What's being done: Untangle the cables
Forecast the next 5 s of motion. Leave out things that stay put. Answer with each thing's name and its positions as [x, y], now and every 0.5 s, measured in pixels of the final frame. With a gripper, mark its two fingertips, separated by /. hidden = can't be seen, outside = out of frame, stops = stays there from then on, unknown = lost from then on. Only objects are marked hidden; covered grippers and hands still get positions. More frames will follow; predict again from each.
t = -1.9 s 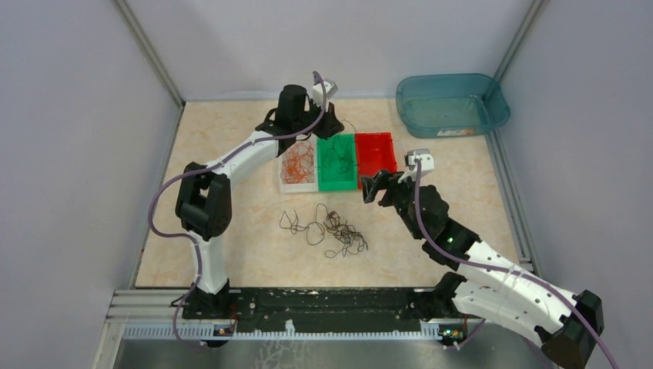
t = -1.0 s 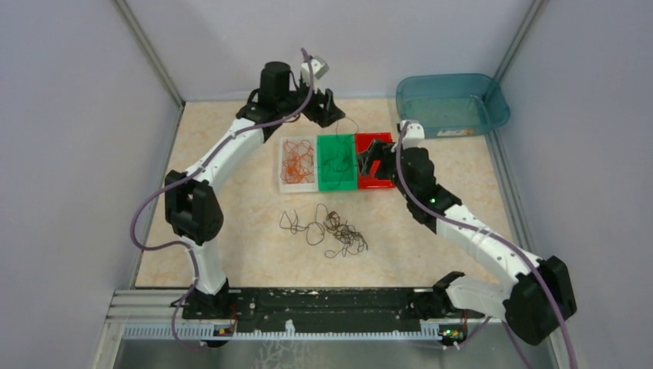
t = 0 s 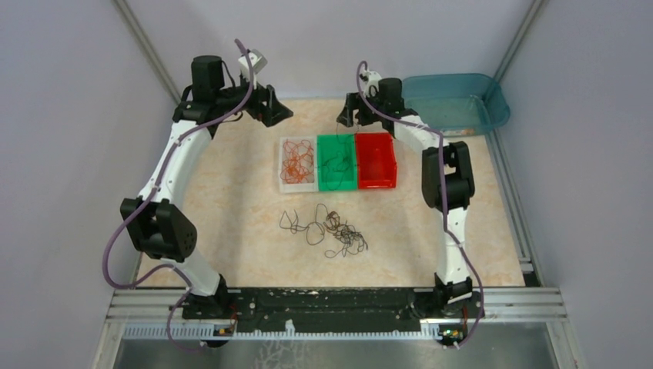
robot's right gripper: [338, 121]/[355, 117] [340, 126]/[350, 126] [343, 127]/[344, 127] [345, 103]/[354, 99] [328, 164]/[338, 155] [318, 194]/[326, 186] [323, 201]/[331, 196] [318, 197]/[328, 192] [322, 193]/[327, 191] [326, 192]/[327, 192] [324, 165]/[324, 165]

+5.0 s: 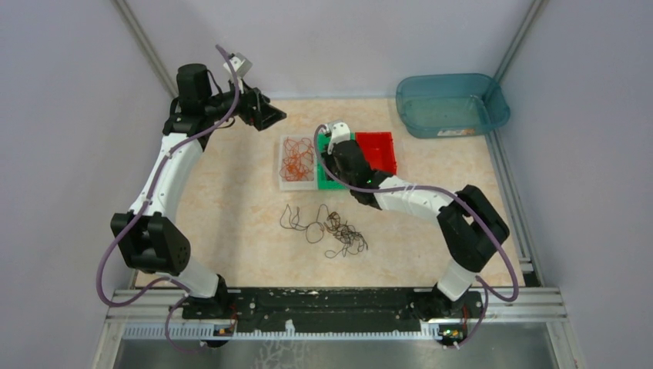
thin brown cable: [315, 225] [315, 225] [315, 225] [315, 225] [315, 225] [314, 224] [314, 211] [314, 176] [296, 157] stops
robot's left gripper: [269, 100]/[285, 113] [269, 100]/[285, 113] [269, 100]/[285, 113] [267, 103]/[283, 116] [252, 115]/[270, 128] [245, 121]/[264, 134] [246, 122]/[264, 134] [248, 120]/[264, 137] [277, 164]/[279, 187] [301, 167]/[305, 188] [303, 169]/[307, 185]
robot's right gripper: [325, 161]/[325, 161] [335, 150]/[335, 150] [330, 161]/[336, 159] [319, 136]/[335, 129] [286, 227]/[298, 209] [288, 227]/[295, 217] [282, 205]/[283, 204] [293, 136]/[293, 136] [283, 111]/[283, 110] [265, 118]/[265, 118] [275, 124]/[275, 123]

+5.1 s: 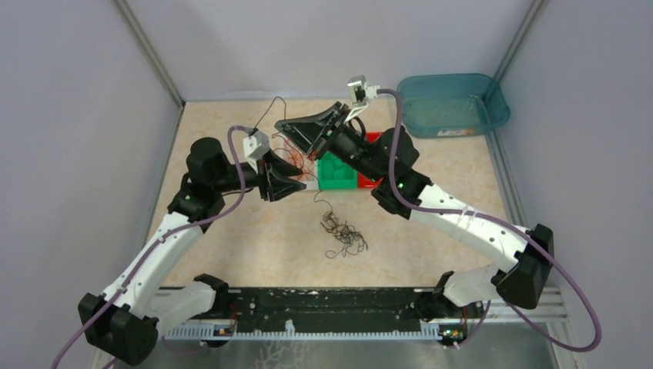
thin brown cable: [296, 159] [296, 159] [296, 161] [266, 158] [263, 151] [219, 120] [173, 88] [183, 104] [234, 129] [268, 173] [281, 190]
thin brown cable: [345, 234] [345, 234] [345, 234] [319, 244] [313, 235] [319, 232] [324, 230] [332, 235] stops
tangled black cable: [347, 237] [347, 237] [347, 237] [319, 243] [314, 235] [319, 232] [324, 230] [329, 237] stops
robot's left gripper: [303, 172]/[307, 185] [307, 168]/[308, 172] [306, 165]/[306, 165] [285, 157]/[285, 157] [285, 149]/[285, 149] [277, 132]/[277, 132] [217, 54]/[217, 54] [140, 19]/[140, 19] [273, 127]/[273, 127] [293, 186]/[293, 186] [293, 183]/[293, 183]
robot's right gripper: [277, 121]/[277, 121] [280, 128]/[280, 128] [297, 136]/[306, 125] [318, 207]/[329, 185] [292, 229]/[300, 205] [281, 217]/[285, 208] [303, 233]/[307, 226] [306, 228]/[318, 211] [298, 201]/[313, 171] [294, 206]/[301, 184] [292, 203]/[292, 203]

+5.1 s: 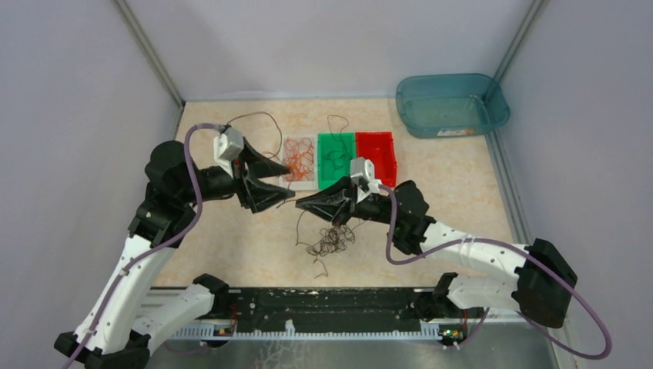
thin brown cable: [285, 192] [318, 170] [366, 145] [373, 123] [378, 114] [381, 116] [385, 127] [382, 136] [379, 145] [376, 154] [374, 159]
robot's left gripper: [290, 170]/[295, 190] [287, 173]/[299, 198] [285, 167]/[297, 195] [281, 163]/[294, 193] [280, 162]/[293, 193] [279, 162]/[293, 193] [280, 162]/[293, 193] [281, 162]/[295, 193] [281, 162]/[294, 192] [281, 161]/[295, 191] [273, 156]/[288, 178]
robot's right gripper: [296, 201]/[296, 200] [336, 150]/[337, 150] [376, 114]/[376, 114] [392, 83]/[393, 83] [394, 76]/[395, 76] [398, 81]/[398, 81] [417, 87]/[417, 87] [401, 99]/[402, 99] [384, 123]/[384, 123] [377, 135]/[392, 132] [335, 186]/[348, 174]

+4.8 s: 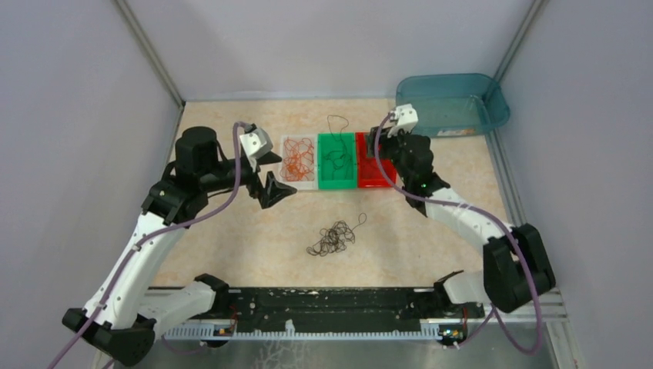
thin brown cable: [336, 236] [336, 236] [336, 236] [336, 236] [336, 236] [333, 235] [328, 234] [319, 225] [310, 214] [302, 215] [298, 219]
tangled black cable: [332, 240] [332, 240] [332, 240] [332, 239] [332, 238] [330, 237] [326, 236] [317, 227] [309, 216] [301, 218] [298, 223]
robot's left gripper: [282, 160]/[296, 188] [266, 163]/[281, 182] [264, 173]/[278, 191] [261, 173]/[276, 192] [262, 175]/[275, 197] [266, 183]/[277, 206] [266, 182]/[277, 205] [264, 173]/[276, 197] [266, 176]/[276, 201] [278, 193]/[282, 213] [284, 207]/[284, 207]
robot's right gripper: [364, 135]/[384, 130] [324, 228]/[333, 214] [309, 238]/[312, 222] [315, 242]/[315, 241] [307, 217]/[307, 217] [305, 238]/[307, 224] [306, 244]/[306, 239] [310, 247]/[310, 244] [304, 207]/[304, 206] [291, 194]/[291, 194] [284, 202]/[284, 202]

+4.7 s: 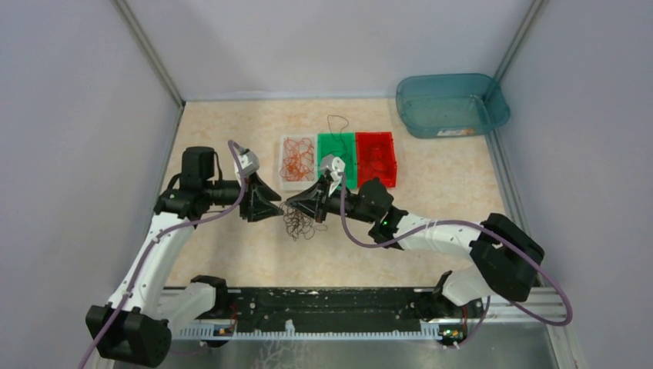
thin brown cable: [300, 219] [297, 219] [285, 212] [292, 212] [289, 201] [281, 183] [260, 148] [231, 123] [200, 110] [166, 86] [284, 112]
tangled black cable: [299, 222] [297, 223] [284, 217] [292, 217] [294, 226] [297, 234] [297, 238] [298, 241] [301, 248] stops
robot's left gripper: [282, 199]/[284, 211] [283, 207]/[283, 207] [275, 192]/[275, 192] [273, 183]/[273, 183] [273, 171]/[273, 171] [263, 139]/[263, 139] [223, 66]/[223, 66] outside outside outside [231, 47]/[231, 47]
robot's right gripper: [286, 201]/[286, 200] [284, 203]/[284, 202] [309, 216]/[311, 211] [277, 196]/[284, 177] [268, 207]/[272, 195] [284, 221]/[286, 217] [294, 228]/[296, 224] [299, 228]/[300, 226] [323, 237]/[325, 236] [313, 206]/[326, 189] [283, 171]/[292, 144]

